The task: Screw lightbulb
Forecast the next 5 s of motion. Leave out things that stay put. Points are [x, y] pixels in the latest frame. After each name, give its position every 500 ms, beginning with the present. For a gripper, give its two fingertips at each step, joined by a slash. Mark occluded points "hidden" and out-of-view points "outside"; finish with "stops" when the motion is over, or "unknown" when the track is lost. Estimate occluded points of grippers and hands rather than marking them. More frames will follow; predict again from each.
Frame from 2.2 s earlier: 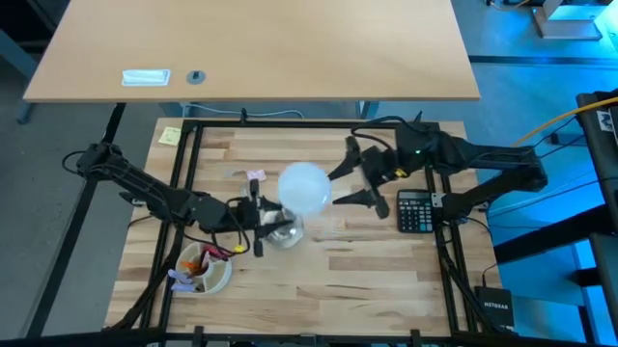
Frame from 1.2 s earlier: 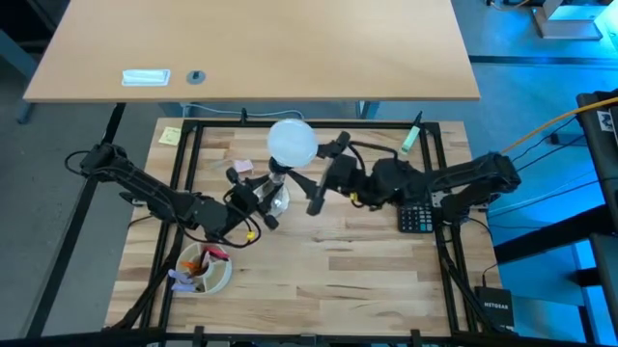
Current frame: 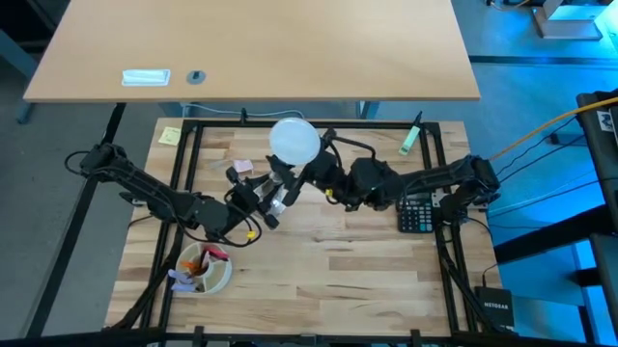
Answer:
white light bulb: [294, 143] [293, 148] [284, 164] [292, 182] [299, 200] [307, 219] [310, 203] [287, 144] [280, 115] [282, 103] [283, 112]
silver lamp base with black socket: [275, 188] [275, 190] [274, 195] [276, 211] [277, 228] [278, 245] [280, 237] [270, 190] [262, 168] [258, 160] [257, 166]
clear bundled power cord with pink tag: [232, 166] [232, 166] [232, 166] [238, 172] [245, 178] [251, 184] [251, 184] hidden hidden hidden hidden
robot's left gripper: [276, 174]/[282, 181] [276, 174]/[282, 181] [276, 177]/[282, 185] [288, 239]/[286, 250] [287, 248]/[283, 258] [291, 231]/[289, 241] [292, 226]/[290, 236] [278, 187]/[282, 196] [259, 149]/[267, 154] stops
robot's right gripper: [266, 156]/[281, 135] [269, 167]/[284, 145] [269, 169]/[276, 156] [288, 247]/[281, 232] [304, 262]/[293, 250] [296, 240]/[288, 226] [290, 224]/[284, 188] [322, 187]/[329, 150] [273, 149]/[289, 119] [263, 126]/[282, 101] [266, 118]/[274, 106]

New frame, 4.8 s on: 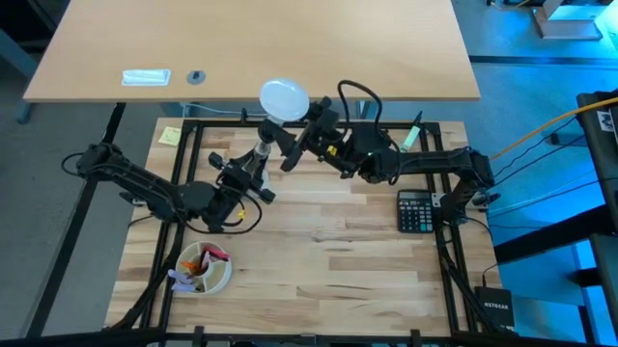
white light bulb: [284, 102] [281, 127] [324, 196] [314, 190] [306, 178] [290, 115] [287, 101] [287, 97] [287, 101] [320, 187] [302, 190]
silver lamp base with black socket: [258, 159] [257, 177] [276, 221] [277, 224] [278, 218] [261, 176] [256, 166] [254, 163] [254, 167] [277, 233] [288, 223]
robot's left gripper: [258, 149]/[266, 155] [260, 161]/[267, 168] [287, 215]/[288, 225] [289, 215]/[289, 225] [285, 204]/[287, 213] [263, 166]/[269, 173] [255, 152]/[262, 157] [255, 152]/[262, 158] [255, 158]/[262, 163] [276, 213]/[277, 220] [278, 213]/[278, 213]
robot's right gripper: [265, 118]/[279, 99] [264, 140]/[267, 128] [317, 224]/[304, 213] [301, 212]/[289, 198] [298, 200]/[283, 163] [309, 157]/[316, 125] [272, 126]/[288, 102] [268, 111]/[284, 90] [269, 111]/[275, 101] [308, 212]/[294, 201] [299, 214]/[287, 203]

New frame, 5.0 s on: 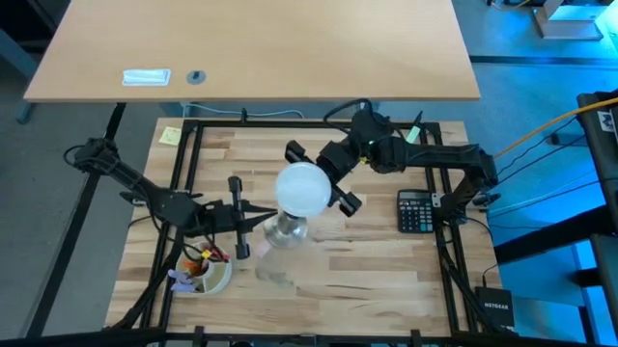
white light bulb: [302, 190] [297, 192] [292, 194] [290, 193] [288, 192] [287, 190] [285, 185] [279, 177] [273, 170] [266, 162] [274, 162]
silver lamp base with black socket: [288, 223] [295, 227] [301, 231] [298, 231] [300, 229] [297, 226] [291, 221] [286, 215] [282, 207] [278, 198] [277, 195]
clear bundled power cord with pink tag: [272, 271] [273, 271] [274, 272] [274, 272] [274, 272] [273, 269] [272, 265] [270, 261] [270, 257] [270, 254] [269, 252]
robot's left gripper: [278, 213]/[278, 213] [281, 204]/[282, 210] [288, 207]/[290, 228] [302, 212]/[303, 233] [304, 212]/[305, 223] [309, 214]/[309, 224] [299, 209]/[300, 218] [298, 208]/[299, 217] [289, 190]/[293, 199] [281, 178]/[286, 185] [283, 175]/[289, 182]
robot's right gripper: [299, 214]/[287, 203] [295, 215]/[284, 204] [289, 213]/[279, 202] [287, 212]/[278, 201] [284, 208]/[275, 197] [284, 208]/[275, 197] [276, 198]/[270, 186] [285, 197]/[275, 169] [307, 187]/[310, 158] [294, 179]/[305, 152] [287, 188]/[295, 161]

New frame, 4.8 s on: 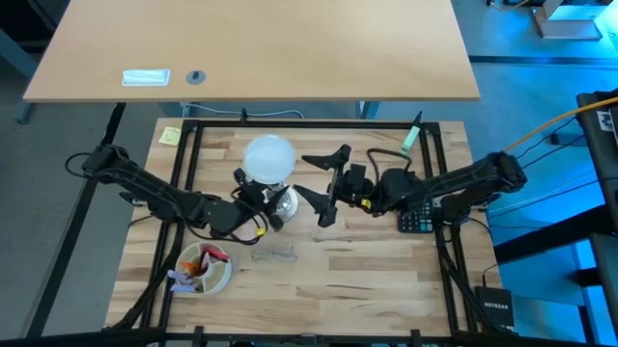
white light bulb: [268, 160] [282, 164] [287, 170] [287, 188] [298, 209] [316, 231] [319, 223] [317, 197] [312, 167] [308, 157] [303, 147]
silver lamp base with black socket: [276, 195] [278, 197] [282, 200] [286, 212] [284, 231] [277, 255] [277, 252] [280, 232] [281, 206] [279, 197] [277, 189]
clear bundled power cord with pink tag: [270, 253] [267, 251] [267, 252] [267, 256] [260, 269] [249, 287] [249, 288] [258, 277] [268, 262] [268, 256] [268, 250]
robot's left gripper: [283, 177]/[288, 184] [284, 178]/[290, 184] [287, 181]/[293, 188] [292, 188]/[297, 195] [301, 245]/[298, 254] [298, 257]/[293, 265] [301, 248]/[297, 257] [301, 231]/[300, 240] [292, 185]/[296, 193] [284, 166]/[290, 173] [285, 167]/[291, 174]
robot's right gripper: [293, 184]/[302, 157] [277, 187]/[288, 160] [272, 188]/[283, 161] [276, 183]/[280, 171] [297, 250]/[291, 237] [307, 256]/[298, 245] [300, 243]/[287, 212] [321, 212]/[316, 180] [312, 178]/[319, 149] [287, 163]/[300, 136] [279, 160]/[293, 135]

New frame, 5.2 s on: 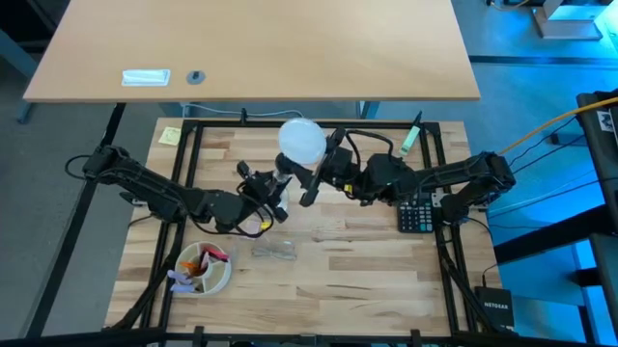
white light bulb: [301, 143] [313, 174] [325, 206] [330, 227] [324, 234] [323, 239] [324, 239] [330, 222] [342, 210] [346, 210] [347, 211]
silver lamp base with black socket: [276, 185] [278, 206] [281, 227] [286, 229] [298, 202] [305, 191] [303, 190] stops
clear bundled power cord with pink tag: [268, 248] [264, 260] [260, 272] [259, 273] [264, 257] [266, 251] stops
robot's left gripper: [285, 168]/[291, 175] [294, 190]/[298, 198] [299, 249]/[295, 258] [299, 220]/[299, 229] [311, 191]/[311, 200] [321, 183]/[322, 191] [318, 180]/[320, 196] [295, 183]/[298, 198] [283, 197]/[285, 213] stops
robot's right gripper: [281, 156]/[291, 138] [283, 182]/[284, 168] [328, 257]/[316, 246] [318, 230]/[312, 218] [321, 240]/[317, 228] [324, 250]/[321, 239] [326, 248]/[324, 237] [331, 233]/[332, 223] [355, 213]/[356, 204] [356, 213]/[357, 202] [359, 217]/[360, 201]

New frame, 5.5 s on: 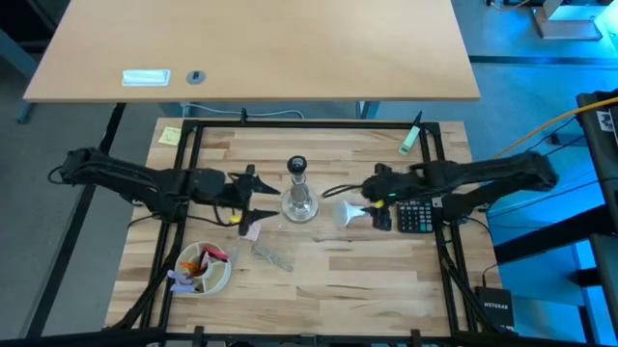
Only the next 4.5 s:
white light bulb: [349, 213] [349, 218] [353, 227] [363, 234] [375, 238] [385, 238] [387, 238] [381, 238] [372, 237] [362, 234]
robot's left gripper: [282, 194]/[281, 213] [263, 180]/[263, 198] [255, 175]/[257, 190] [246, 187]/[244, 204] [240, 189]/[238, 205] [237, 192]/[233, 209] [240, 195]/[237, 212] stops
robot's right gripper: [362, 211]/[363, 195] [368, 194]/[369, 188] [371, 193]/[371, 187] [380, 190]/[380, 184] [383, 192]/[383, 187] [382, 197]/[382, 192] [382, 205]/[381, 199] [381, 211]/[380, 206] stops

